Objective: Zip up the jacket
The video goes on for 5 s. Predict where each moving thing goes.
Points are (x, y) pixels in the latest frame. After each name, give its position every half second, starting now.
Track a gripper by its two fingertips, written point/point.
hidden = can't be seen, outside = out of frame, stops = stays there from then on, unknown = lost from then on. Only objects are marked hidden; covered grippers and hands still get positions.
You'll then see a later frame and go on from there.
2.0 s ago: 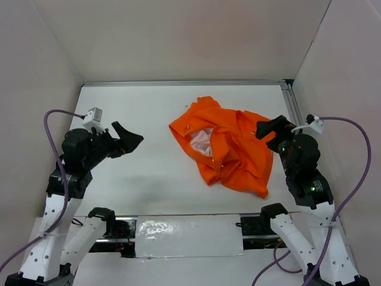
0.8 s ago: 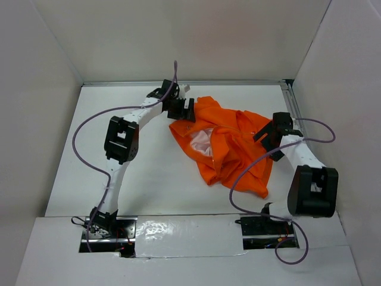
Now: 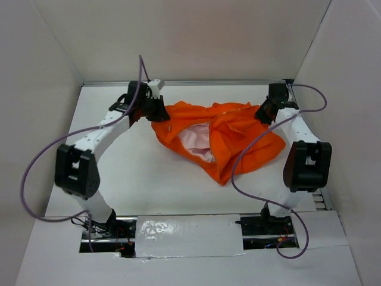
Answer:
orange jacket: (217, 137) (210, 141) (209, 144) stops
robot's left gripper: (168, 117)/(169, 117) (155, 142)/(156, 142) (146, 149)/(163, 143) (151, 139)/(167, 134) (158, 132)/(174, 129) (171, 139)/(171, 139) (158, 147)/(172, 143) (145, 175)/(162, 168) (145, 173)/(160, 165) (145, 173)/(160, 164) (151, 172)/(165, 166)
robot's right gripper: (258, 117)/(258, 118) (256, 109)/(258, 110) (247, 113)/(260, 119) (250, 118)/(263, 124) (253, 121)/(266, 128) (245, 125)/(259, 133) (241, 129)/(259, 138) (232, 169)/(232, 169) (196, 164)/(197, 164) (188, 170)/(205, 168) (206, 167)/(223, 171)

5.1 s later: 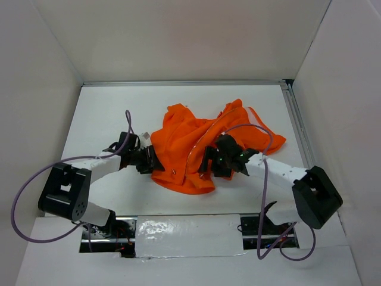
orange jacket: (208, 146) (209, 144) (201, 137) (193, 129) (200, 115) (191, 93) (180, 121) (176, 144) (178, 149) (182, 160) (183, 166)
robot's left gripper: (157, 171)/(164, 168) (162, 166)/(163, 166) (162, 80)/(163, 81) (145, 62)/(145, 63) (171, 48)/(171, 48) (154, 62)/(154, 63) (157, 177)/(165, 176) (159, 149)/(174, 146) (167, 157)/(182, 152) (164, 197)/(180, 194) (176, 137)/(193, 135)
robot's right gripper: (199, 171)/(214, 175) (203, 179)/(203, 179) (247, 73)/(247, 73) (268, 60)/(268, 60) (233, 42)/(233, 42) (242, 58)/(242, 58) (216, 170)/(224, 170) (206, 137)/(225, 139) (200, 147)/(218, 151) (208, 178)/(226, 183) (218, 144)/(236, 151)

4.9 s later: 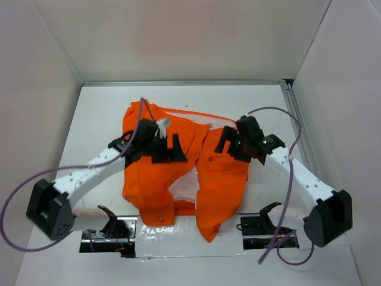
robot's left gripper: (170, 161)/(186, 159) (183, 123)/(199, 123) (182, 126)/(197, 126) (179, 128)/(193, 128) (167, 129)/(178, 126) (155, 132)/(168, 128) (188, 108)/(199, 108) (196, 120)/(201, 121) (204, 126)/(204, 127) (205, 123)/(205, 123) (207, 124)/(207, 125)
robot's right gripper: (216, 150)/(234, 157) (215, 125)/(232, 132) (210, 128)/(225, 132) (215, 132)/(216, 132) (221, 133)/(228, 135) (221, 134)/(221, 134) (213, 117)/(214, 117) (215, 115)/(215, 115) (216, 116)/(216, 116) (225, 113)/(235, 113) (210, 122)/(215, 120)

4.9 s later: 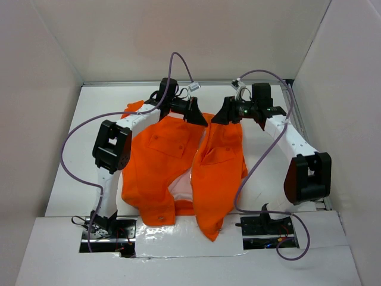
robot's left gripper: (207, 124)/(207, 124) (207, 126)/(207, 127) (207, 125)/(207, 127) (197, 114)/(204, 116) (197, 121)/(208, 124) (195, 114)/(209, 116) (196, 119)/(207, 121) (202, 121)/(203, 122) (198, 123)/(198, 123) (189, 115)/(189, 115) (190, 118)/(190, 118)
robot's right gripper: (211, 120)/(217, 118) (205, 123)/(207, 122) (208, 120)/(208, 120) (235, 135)/(235, 135) (240, 132)/(240, 132) (236, 133)/(236, 133) (233, 133)/(234, 133) (235, 133)/(235, 133) (233, 130)/(234, 130) (211, 122)/(219, 123) (195, 127)/(201, 124)

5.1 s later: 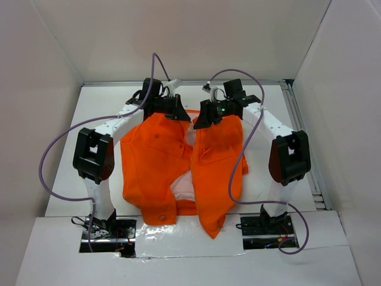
robot's left gripper: (190, 119)/(190, 119) (190, 121)/(190, 121) (190, 120)/(190, 120) (184, 118)/(191, 119) (187, 123)/(189, 125) (191, 125)/(191, 126) (190, 128)/(190, 128) (182, 140)/(182, 140) (178, 140)/(178, 140) stops
robot's right gripper: (194, 127)/(200, 124) (188, 126)/(193, 124) (189, 125)/(190, 125) (190, 125)/(190, 125) (190, 123)/(190, 123) (191, 123)/(191, 123) (191, 122)/(195, 121) (199, 122)/(207, 122) (186, 125)/(197, 122) (187, 131)/(198, 128) (187, 134)/(191, 132)

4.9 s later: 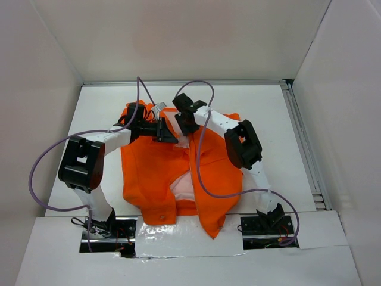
robot's left gripper: (177, 141)/(178, 141) (177, 139)/(177, 139) (181, 127)/(182, 127) (193, 124)/(193, 125) (198, 119)/(199, 120) (192, 116)/(192, 117) stops
robot's right gripper: (186, 134)/(192, 132) (191, 133)/(191, 133) (197, 122)/(197, 122) (195, 121)/(195, 121) (196, 118)/(196, 118) (207, 116)/(207, 116) (202, 115)/(202, 115) (198, 115)/(198, 115) (199, 121)/(199, 121) stops

